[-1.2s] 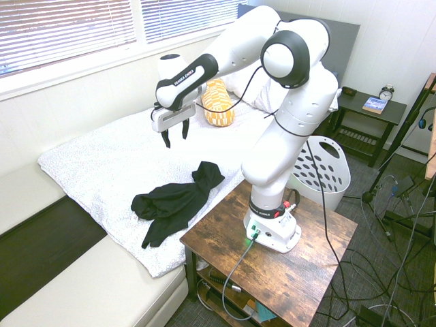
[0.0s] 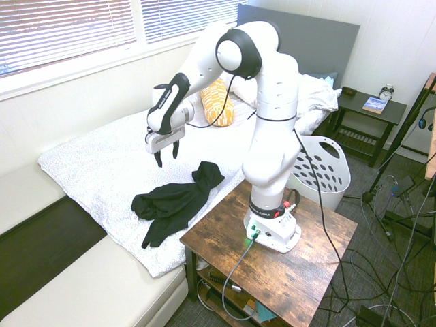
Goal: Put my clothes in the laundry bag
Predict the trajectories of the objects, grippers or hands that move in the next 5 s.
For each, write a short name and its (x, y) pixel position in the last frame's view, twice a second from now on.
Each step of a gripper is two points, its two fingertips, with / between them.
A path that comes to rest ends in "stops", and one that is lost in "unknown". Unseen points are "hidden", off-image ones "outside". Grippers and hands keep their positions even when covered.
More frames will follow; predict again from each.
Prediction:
black garment: (176, 202) (176, 202) (177, 202) (178, 202) (178, 202) (178, 202) (179, 202) (178, 195) (189, 172) (211, 137) (236, 109)
robot gripper: (161, 167)/(175, 158) (144, 197)/(157, 187) (144, 213)/(157, 201) (149, 215)/(159, 204) (153, 213)/(155, 210) (154, 210)/(156, 207) (155, 206)/(157, 203) (159, 182)/(162, 179) (175, 141)/(178, 138) (200, 94)/(203, 91) (228, 56)/(230, 54)

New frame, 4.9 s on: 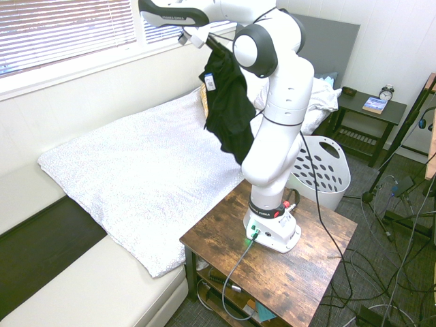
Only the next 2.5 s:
black garment: (230, 107) (271, 126) (313, 145) (314, 159) hidden hidden
robot gripper: (222, 54)/(224, 51) (266, 74)/(268, 71) (310, 93)/(312, 91) (317, 118)/(323, 111) (301, 140)/(311, 131) (254, 123)/(261, 110)

